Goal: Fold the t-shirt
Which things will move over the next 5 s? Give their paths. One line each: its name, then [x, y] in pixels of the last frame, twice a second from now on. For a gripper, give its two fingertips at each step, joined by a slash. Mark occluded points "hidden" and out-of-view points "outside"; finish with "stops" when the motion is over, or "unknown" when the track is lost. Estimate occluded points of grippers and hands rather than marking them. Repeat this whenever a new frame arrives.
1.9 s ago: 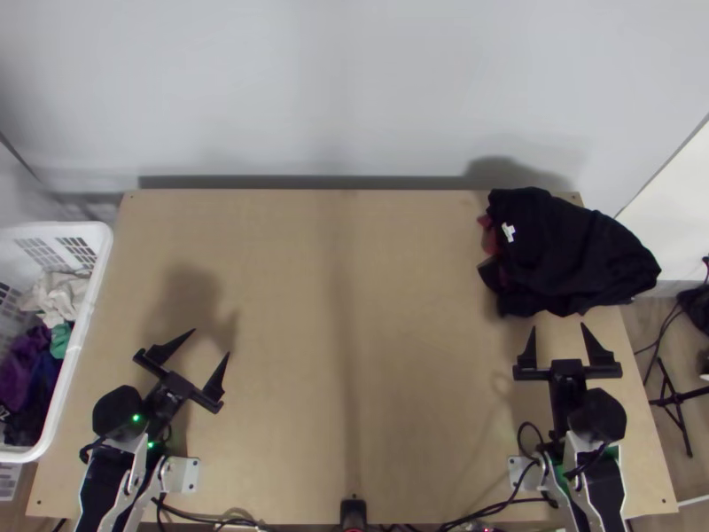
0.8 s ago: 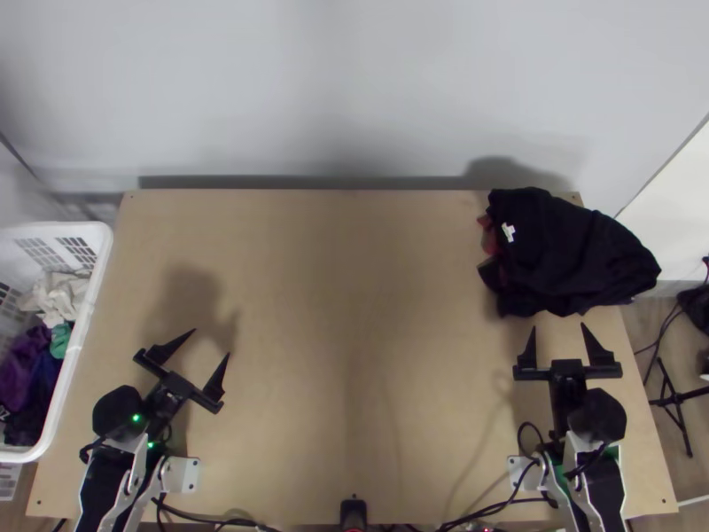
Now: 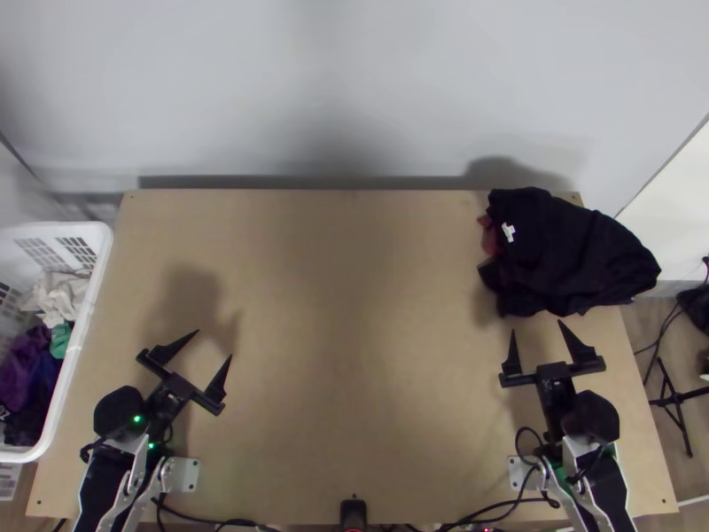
robot's left gripper: [205, 335]/[237, 362] [209, 336]/[240, 364] [225, 341]/[253, 374] [141, 311]/[186, 324] outside/[45, 302] outside/[10, 325] [3, 318]/[34, 323] [37, 294]/[65, 303] [47, 289]/[73, 301] [61, 297]/[67, 301] [49, 289]/[49, 289]
robot's right gripper: [509, 330]/[557, 319] [504, 332]/[551, 319] [500, 330]/[547, 318] [540, 298]/[595, 295] [589, 244]/[651, 254] [615, 205]/[681, 218] [635, 195]/[705, 209] [634, 185]/[707, 196] [628, 168]/[701, 177] [628, 161]/[701, 171] [631, 160]/[704, 169]

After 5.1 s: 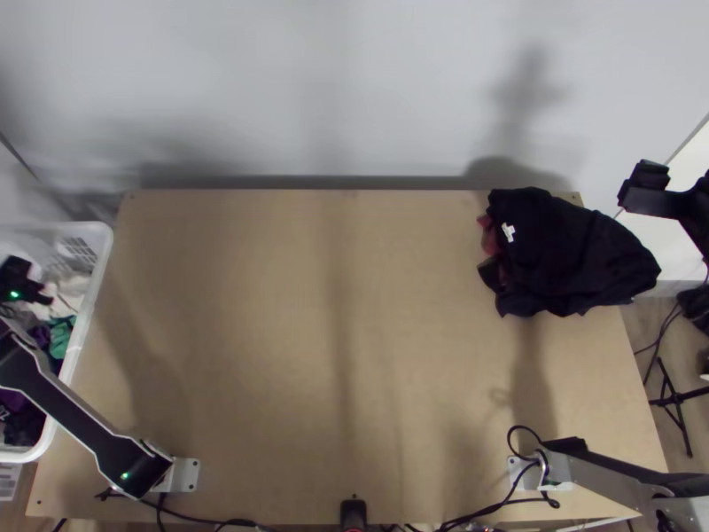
white printed t-shirt: [53, 295] [40, 269] [123, 290] [207, 311] [290, 332] [307, 339] stops
green garment: [60, 336] [53, 325] [53, 321] [53, 317] stops
robot's left gripper: [42, 283]/[42, 283] [7, 238]/[7, 238] [26, 176]/[26, 176] [194, 204]/[194, 204] [347, 308]/[347, 308] [378, 341]/[384, 388] [304, 349]/[305, 398] [280, 357]/[281, 402] [282, 362]/[282, 406] [283, 355]/[285, 398] [288, 360]/[289, 401]
robot's right gripper: [632, 160]/[705, 169] [629, 162]/[702, 171] [617, 182]/[689, 189] [623, 227]/[693, 237] [644, 270]/outside [641, 296]/[707, 315] [563, 324]/[619, 327] [489, 351]/[531, 336] [445, 371]/[479, 346] [414, 388]/[443, 356] [383, 397]/[407, 362]

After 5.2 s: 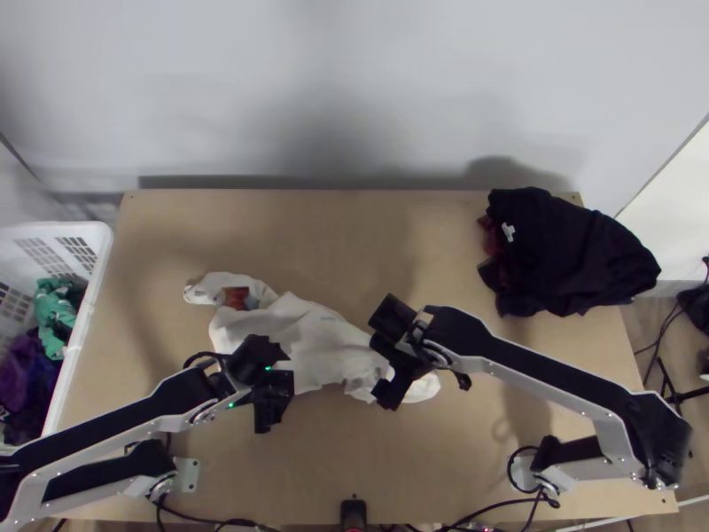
white printed t-shirt: [310, 340] [310, 340] [311, 337] [311, 333] [307, 327] [304, 308] [331, 286] [353, 300] stops
robot's left gripper: [289, 362]/[289, 401] [294, 362]/[294, 391] [291, 373]/[291, 373] [259, 308]/[259, 308] [201, 270]/[201, 270] [198, 227]/[198, 227] [370, 134]/[370, 134] [412, 141]/[437, 181] [291, 251]/[304, 288] [230, 316]/[242, 350] [233, 315]/[249, 347]
robot's right gripper: [379, 397]/[402, 362] [379, 396]/[399, 365] [384, 377]/[387, 373] [387, 345]/[387, 345] [408, 321]/[408, 321] [417, 329]/[417, 328] [423, 336]/[424, 335] [428, 341]/[429, 340] [423, 336]/[423, 336] [426, 330]/[426, 329] [425, 328]/[426, 328]

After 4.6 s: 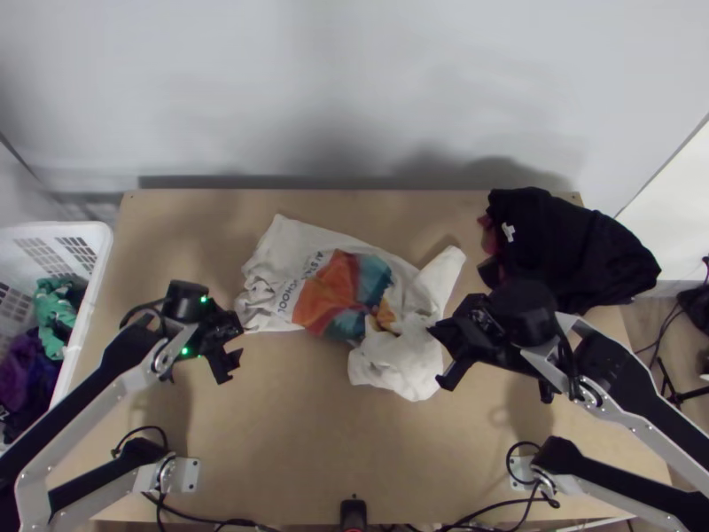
white printed t-shirt: [351, 304] [351, 304] [351, 304] [351, 304] [351, 304] [348, 296] [333, 319] [319, 395] [316, 362] [338, 330] [357, 299]
robot's left gripper: [228, 318]/[241, 352] [237, 314]/[254, 345] [249, 314]/[264, 344] [255, 312]/[267, 335] [261, 320]/[262, 321] [222, 286]/[223, 286] [121, 290]/[122, 290] [42, 373]/[43, 373] [146, 287]/[146, 287] [218, 263]/[219, 263] [235, 225]/[235, 225]
robot's right gripper: [426, 329]/[426, 328] [425, 328]/[426, 327] [425, 326]/[425, 326] [426, 325]/[427, 325] [427, 326]/[428, 326] [444, 303]/[445, 303] [521, 295]/[522, 294] [595, 315]/[596, 315] [479, 264]/[480, 264] [461, 230]/[462, 230] [466, 190]/[467, 190]

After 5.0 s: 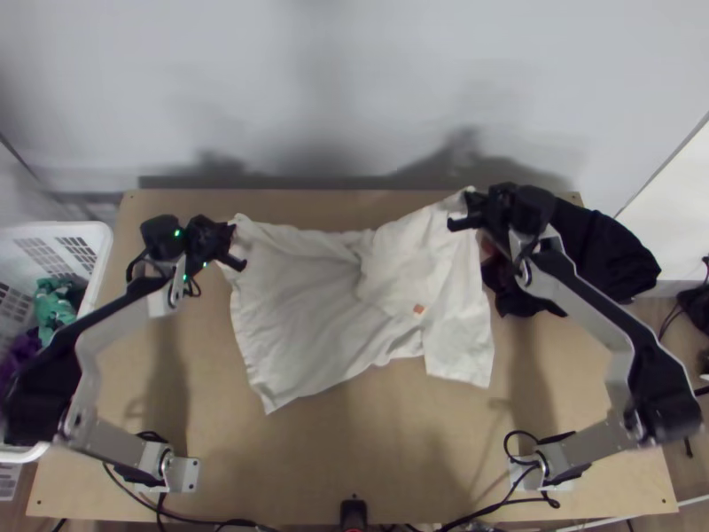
white printed t-shirt: [357, 299] [355, 301] [354, 301] [354, 301] [354, 301] [354, 301] [355, 301] [355, 300] [355, 299] [358, 300] [371, 309]
robot's left gripper: [235, 225]/[235, 225] [230, 211]/[258, 229] [257, 282]/[277, 316] [268, 347]/[274, 388] [269, 368]/[270, 410] [269, 373]/[270, 415] [274, 374]/[276, 412] [274, 375]/[277, 411] [274, 388]/[275, 403] [269, 372]/[269, 373] [200, 311]/[201, 312]
robot's right gripper: [466, 190]/[467, 190] [453, 194]/[489, 186] [468, 250]/[507, 235] [469, 323]/[502, 302] [470, 338]/[500, 318] [468, 320]/[497, 302] [463, 310]/[490, 294] [462, 311]/[483, 299] [466, 301]/[472, 299] [472, 290]/[472, 289] [521, 265]/[522, 264]

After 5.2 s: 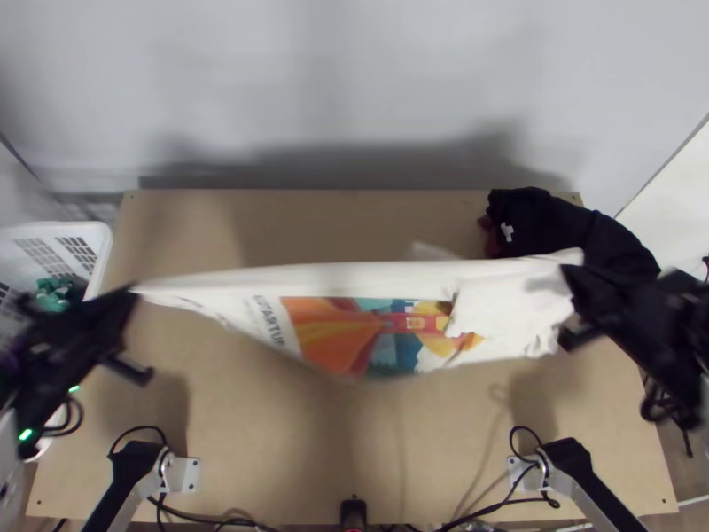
white printed t-shirt: [377, 313] [363, 328] [352, 347] [332, 349] [346, 310] [350, 300] [354, 299] [357, 304] [358, 313] [358, 323] [360, 326]
robot's left gripper: [142, 280]/[143, 281] [55, 273]/[56, 273] [8, 301]/[9, 302] [82, 261]/[83, 261] [171, 237]/[171, 237] [194, 210]/[195, 210] [222, 226]/[222, 226] [228, 230]/[228, 231] [233, 251]/[234, 251] [220, 252]/[220, 253] [228, 275]/[229, 275]
robot's right gripper: [560, 258]/[562, 257] [574, 286]/[576, 285] [636, 303]/[637, 302] [580, 252]/[581, 251] [471, 216]/[472, 215] [448, 194]/[449, 194] [442, 195]/[443, 195] [445, 205]/[446, 205] [463, 224]/[464, 224] [458, 237]/[459, 237] [460, 253]/[461, 253]

